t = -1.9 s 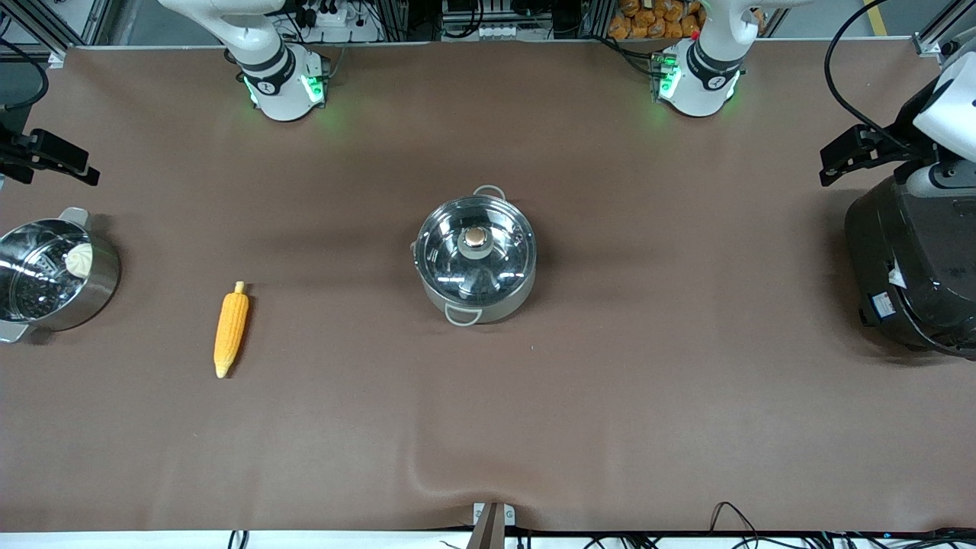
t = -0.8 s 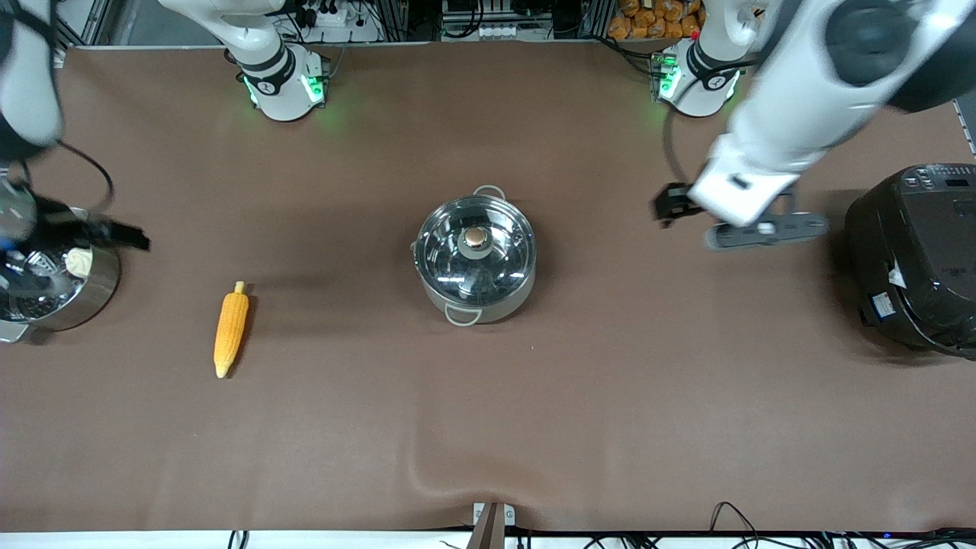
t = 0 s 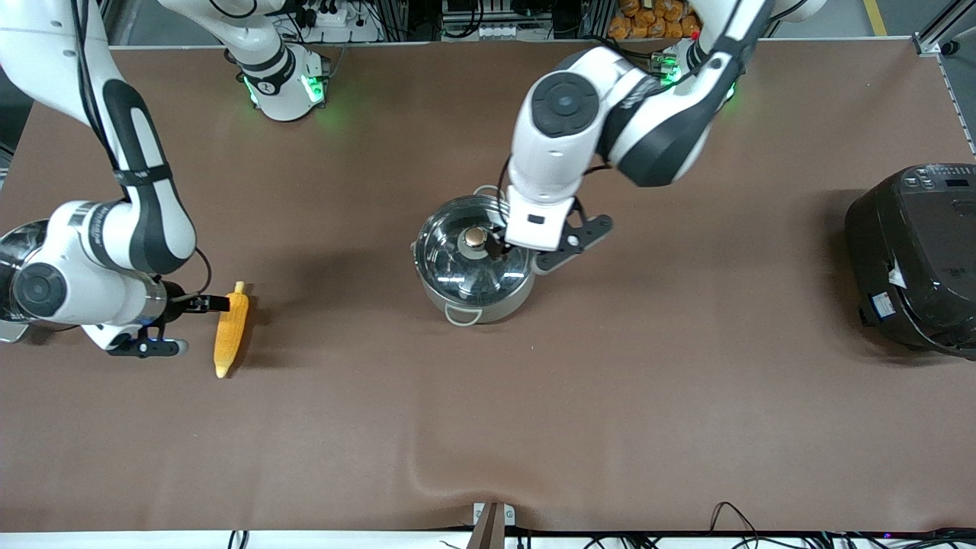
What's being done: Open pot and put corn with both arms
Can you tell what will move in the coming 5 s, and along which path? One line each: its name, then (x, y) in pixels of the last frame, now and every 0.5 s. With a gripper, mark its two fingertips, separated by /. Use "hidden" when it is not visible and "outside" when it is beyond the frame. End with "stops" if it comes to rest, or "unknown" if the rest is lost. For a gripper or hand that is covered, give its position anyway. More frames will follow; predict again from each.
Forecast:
yellow corn cob: (230, 329) (230, 329) (230, 329) (228, 341) (231, 348) (265, 330) (294, 318) (310, 309) (321, 301) (388, 277) (446, 258)
glass pot lid with knob: (476, 249) (476, 249) (476, 249) (476, 249) (476, 249) (476, 249) (476, 249) (476, 249) (486, 238) (560, 247) (625, 269)
robot's left gripper: (501, 255)/(543, 229) (476, 253)/(513, 223) (460, 264)/(494, 235) (454, 257)/(487, 230) (454, 252)/(486, 227) (458, 251)/(487, 228) (459, 250)/(486, 229) (463, 247)/(481, 233) (471, 235)/(489, 220) (537, 233)/(559, 216) (628, 284)/(650, 270)
robot's right gripper: (183, 306)/(225, 306) (200, 310)/(240, 311) (208, 315)/(247, 315) (219, 323)/(238, 322) (222, 340)/(240, 334) (251, 321)/(268, 312) (287, 310)/(304, 300) (298, 303)/(315, 292) (304, 295)/(321, 285) (355, 273)/(371, 263) (435, 239)/(450, 227)

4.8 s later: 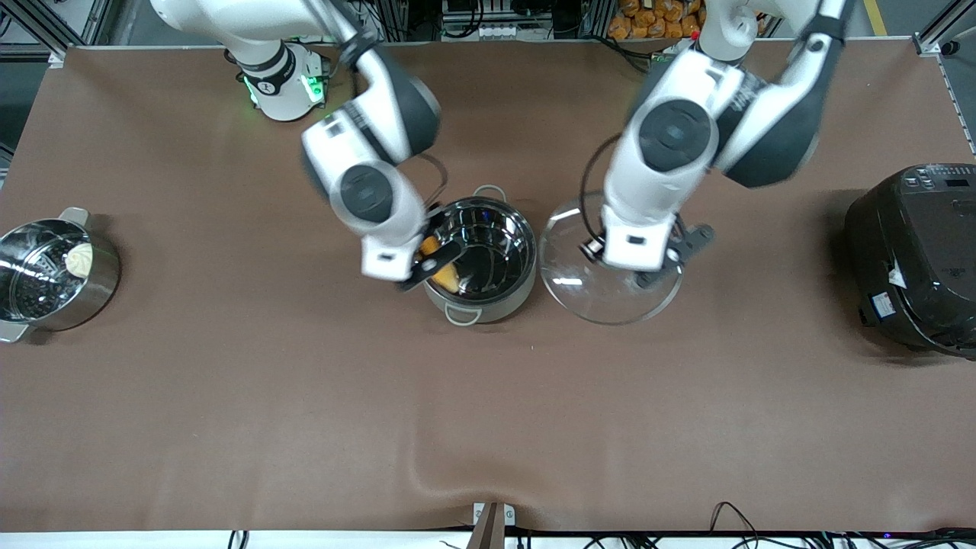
yellow corn cob: (436, 259) (457, 256) (477, 253) stops
glass pot lid with knob: (612, 259) (641, 280) (671, 300) stops
robot's left gripper: (599, 255)/(621, 239) (660, 296)/(681, 284) (667, 299)/(686, 288) (669, 304)/(687, 293) (664, 308)/(693, 291) (685, 314)/(722, 293) (734, 275)/(781, 254) (783, 248)/(844, 240) (802, 230)/(866, 223) stops
robot's right gripper: (410, 244)/(426, 233) (450, 246)/(463, 234) (459, 254)/(474, 239) (443, 256)/(477, 232) (336, 284)/(384, 264) (189, 312)/(243, 297) (112, 282)/(171, 269) (61, 247)/(123, 238) (59, 203)/(120, 198) (64, 197)/(124, 194) (70, 198)/(130, 194)

